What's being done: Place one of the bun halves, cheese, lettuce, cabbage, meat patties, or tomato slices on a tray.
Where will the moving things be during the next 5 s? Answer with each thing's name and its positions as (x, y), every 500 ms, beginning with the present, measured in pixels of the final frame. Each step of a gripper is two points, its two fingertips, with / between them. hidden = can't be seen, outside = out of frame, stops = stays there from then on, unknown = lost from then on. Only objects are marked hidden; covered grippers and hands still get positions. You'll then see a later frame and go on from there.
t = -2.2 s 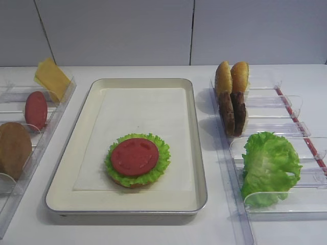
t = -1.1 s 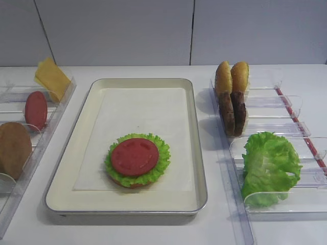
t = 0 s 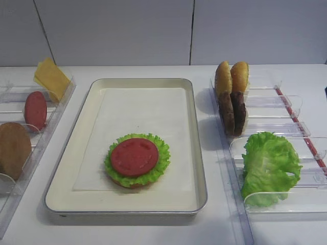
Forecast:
robot's right gripper: outside (266, 81)/(293, 82) (234, 88)/(258, 89) (217, 98)/(239, 94) (212, 101)/(234, 99) (212, 103)/(233, 101) (214, 106)/(235, 103) (212, 106)/(233, 104) (213, 109)/(231, 107) (216, 113)/(232, 111) (223, 112)/(230, 111)

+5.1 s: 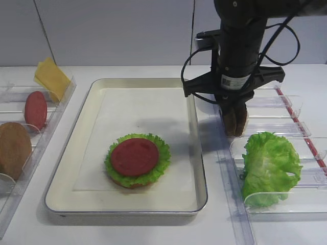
brown meat patty: (229, 113) (231, 104) (227, 82) (202, 83) (169, 101) (140, 117) (123, 137) (131, 136) (131, 142) (132, 148) (133, 148)
robot's right gripper: (224, 113)/(231, 111) (227, 97)/(235, 96) (222, 78)/(230, 77) (204, 59)/(212, 59) (159, 100)/(166, 101) (141, 113)/(148, 116) (126, 131)/(132, 135) (136, 130)/(141, 134) (135, 140)/(140, 144) (136, 142)/(141, 146) (136, 141)/(144, 147)

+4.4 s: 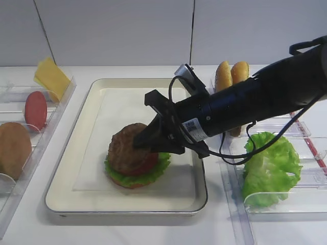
robot's right gripper: (136, 142)/(141, 146) (136, 141)/(143, 147) (137, 141)/(147, 148) (138, 141)/(147, 149) (137, 142)/(150, 152) (134, 138)/(152, 153) (140, 130)/(160, 141) (153, 134)/(177, 140) (174, 131)/(201, 131) (211, 122)/(244, 113) (316, 148)/outside

